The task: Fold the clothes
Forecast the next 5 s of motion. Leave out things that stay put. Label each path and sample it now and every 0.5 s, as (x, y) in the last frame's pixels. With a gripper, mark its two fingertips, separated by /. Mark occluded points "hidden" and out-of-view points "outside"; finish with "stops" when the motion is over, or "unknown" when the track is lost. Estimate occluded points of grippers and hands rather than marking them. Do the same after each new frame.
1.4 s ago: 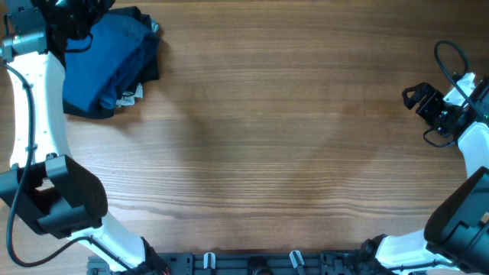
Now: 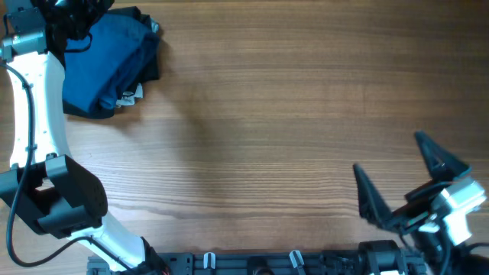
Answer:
robot's left gripper: (95, 10)/outside (95, 10)/outside (95, 10)/outside (95, 10)/outside (95, 10)/outside (95, 10)/outside (90, 16)/outside (73, 49)/(118, 49) (113, 130)/(147, 123) (111, 145)/(143, 133) (114, 151)/(145, 139)
robot's right gripper: (358, 163)/(414, 132) (336, 155)/(383, 131) (337, 143)/(376, 132) (331, 147)/(369, 138) stops

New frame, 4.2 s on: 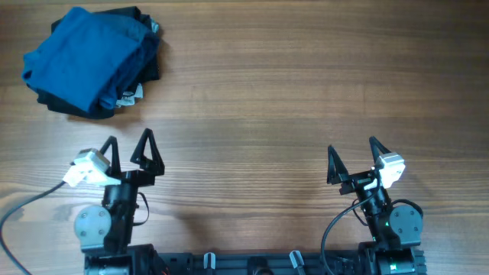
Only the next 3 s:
robot's left gripper: (112, 137)/(146, 129) (112, 149)/(143, 137) (113, 152)/(147, 141) (120, 146)/(163, 146) stops

